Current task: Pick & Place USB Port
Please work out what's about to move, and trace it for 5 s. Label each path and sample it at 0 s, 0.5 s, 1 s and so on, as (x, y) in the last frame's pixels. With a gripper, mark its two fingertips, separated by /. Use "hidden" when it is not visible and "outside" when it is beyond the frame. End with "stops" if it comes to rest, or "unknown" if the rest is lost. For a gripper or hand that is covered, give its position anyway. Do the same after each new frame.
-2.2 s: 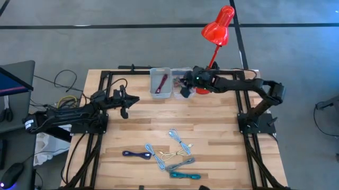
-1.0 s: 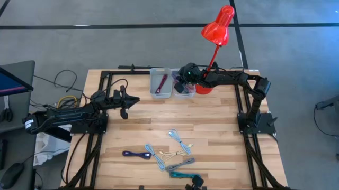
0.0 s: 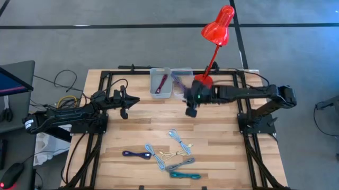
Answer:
robot's right gripper: (182, 101)/(183, 97) (184, 118)/(185, 115) (176, 128)/(177, 125) (179, 129)/(180, 123) (173, 142)/(174, 135) (176, 138)/(177, 132) (178, 140)/(179, 134) (178, 136)/(178, 135) (177, 128)/(177, 128) (186, 131)/(187, 130) (186, 138)/(187, 134)

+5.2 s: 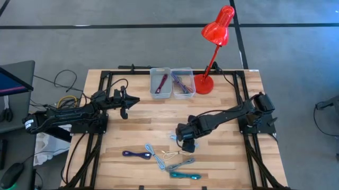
light blue coiled USB cable: (184, 141) (184, 141) (184, 140) (185, 140) (184, 135) (183, 122) (182, 107) (182, 86) (183, 75) (183, 79) (184, 82)
robot's right gripper: (185, 140)/(187, 134) (186, 142)/(188, 135) (185, 143)/(187, 136) (184, 146)/(186, 140) (185, 142)/(185, 141) (181, 129)/(181, 129) (181, 108)/(181, 108) (183, 89)/(183, 89) (185, 77)/(185, 77) (183, 80)/(183, 80) (184, 82)/(184, 82)

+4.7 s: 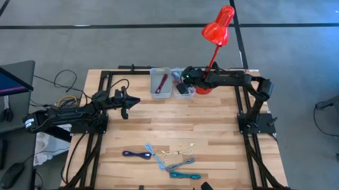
cream coiled USB cable: (178, 153) (178, 153) (178, 153) (178, 153) (178, 153) (178, 153) (178, 153) (178, 153) (178, 153) (178, 150) (178, 135)
robot's right gripper: (183, 81)/(183, 81) (182, 81)/(183, 80) (179, 82)/(182, 78) (179, 114)/(180, 109) (180, 139)/(181, 132) (183, 157)/(182, 149) (181, 154)/(181, 147) (182, 156)/(182, 148) (182, 152)/(182, 151) (181, 150)/(181, 150) (179, 134)/(179, 134)

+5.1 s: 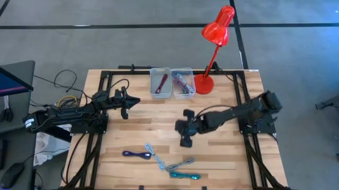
cream coiled USB cable: (177, 131) (177, 105) (179, 82) (181, 80) (182, 83) stops
gray coiled USB cable: (180, 164) (180, 164) (180, 164) (180, 164) (180, 164) (180, 164) (180, 164) (180, 164) (180, 164) (179, 162) (177, 157)
robot's right gripper: (178, 129)/(178, 129) (179, 106)/(179, 106) (182, 85)/(182, 85) (184, 83)/(184, 83) (184, 85)/(185, 84) (183, 89)/(184, 88) (184, 123)/(184, 120) (188, 144)/(188, 141) (192, 159)/(191, 151) (192, 163)/(191, 157) (191, 159)/(191, 158)

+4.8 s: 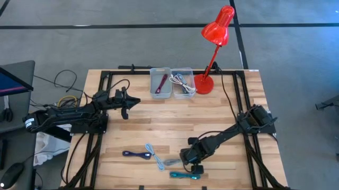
gray coiled USB cable: (178, 161) (175, 151) (163, 128) (160, 115) (160, 107) (160, 104) (157, 106) (155, 109) (155, 109) (156, 98) (157, 86)
robot's left gripper: (141, 100)/(141, 101) (141, 100)/(141, 101) (141, 103)/(140, 106) (149, 104)/(148, 108) (148, 106)/(147, 111) (148, 108)/(146, 113) (147, 108)/(146, 112) (147, 108)/(146, 111) (147, 108)/(147, 108) (149, 94)/(149, 94) (152, 81)/(152, 81)
robot's right gripper: (192, 161)/(191, 159) (186, 151)/(186, 151) (175, 131)/(175, 131) (170, 118)/(170, 118) (170, 108)/(170, 108) (168, 109)/(168, 109) (165, 111)/(165, 111) (164, 112)/(164, 112) (164, 116)/(165, 114) (174, 122)/(174, 118) (187, 130)/(187, 125)

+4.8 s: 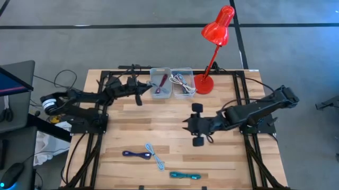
gray coiled USB cable: (157, 88) (156, 84) (158, 83) (152, 84) (144, 87) (144, 88) (144, 88) (144, 88) (144, 88) (144, 88) (145, 85)
robot's left gripper: (152, 85)/(152, 85) (151, 79)/(151, 80) (152, 80)/(153, 80) (151, 72)/(152, 77) (147, 85)/(146, 89) (144, 84)/(145, 88) (143, 87)/(145, 93) (143, 83)/(146, 88) (144, 85)/(147, 90) (145, 86)/(148, 90) (147, 86)/(147, 87)
robot's right gripper: (183, 128)/(183, 123) (190, 128)/(190, 123) (190, 127)/(190, 122) (190, 127)/(190, 122) (191, 123)/(192, 118) stops

